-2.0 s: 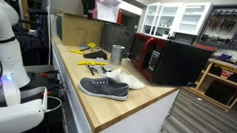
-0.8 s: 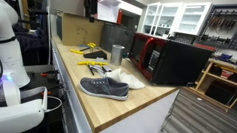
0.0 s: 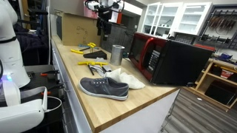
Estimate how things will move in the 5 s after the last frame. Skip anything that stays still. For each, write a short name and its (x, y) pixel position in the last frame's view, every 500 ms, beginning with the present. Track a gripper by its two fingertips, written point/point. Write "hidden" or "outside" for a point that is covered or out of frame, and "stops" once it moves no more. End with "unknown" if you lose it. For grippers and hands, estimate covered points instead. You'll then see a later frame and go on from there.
yellow T-handle hex key: (102, 65) (102, 65) (102, 65) (102, 65) (102, 65) (102, 65) (102, 65) (101, 55) (99, 41) (103, 30) (110, 27)
gripper: (105, 41)/(100, 36) (108, 52)/(102, 47) (108, 52)/(103, 47) (108, 53)/(102, 48) (107, 61)/(102, 56) (104, 66)/(100, 60) (104, 66)/(102, 63) (102, 61)/(101, 60) (101, 42)/(99, 41) (104, 28)/(103, 27) (111, 26)/(110, 25)

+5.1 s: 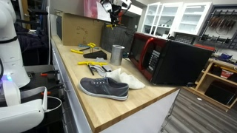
yellow T-handle hex key: (111, 27) (116, 32) (118, 38) (117, 44) stops
gripper: (113, 27)/(112, 25) (118, 31)/(117, 30) (120, 38)/(120, 36) (119, 43)/(119, 40) (121, 36)/(118, 28) (115, 20)/(109, 13) (114, 21)/(109, 15) (115, 25)/(109, 19) (118, 34)/(112, 29) (121, 37)/(114, 34) (123, 39)/(115, 38)

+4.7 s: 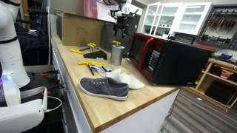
yellow T-handle hex key: (117, 45) (117, 45) (117, 45) (117, 45) (117, 45) (117, 45) (117, 45) (117, 44) (117, 43) (118, 39) (119, 34)
gripper: (123, 38)/(115, 36) (122, 41)/(115, 40) (122, 42)/(115, 43) (123, 42)/(116, 43) (120, 41)/(114, 42) (121, 41)/(115, 44) (122, 43)/(115, 47) (120, 44)/(117, 47) (118, 45)/(117, 46) (119, 43)/(118, 44) (121, 36)/(120, 37)

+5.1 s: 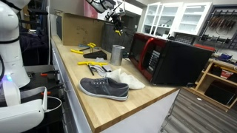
yellow T-handle hex key: (119, 33) (113, 34) (107, 37) (105, 37) (103, 37) (102, 37) (103, 36) (103, 37) (101, 38) (98, 40) (97, 43)
gripper: (121, 35)/(120, 35) (115, 35)/(114, 35) (108, 38)/(107, 38) (107, 36)/(106, 36) (105, 38)/(104, 37) (104, 37)/(104, 37) (105, 37)/(106, 36) (104, 38)/(104, 37) (101, 39)/(102, 38) (98, 42)/(99, 41) (97, 44)/(98, 44)

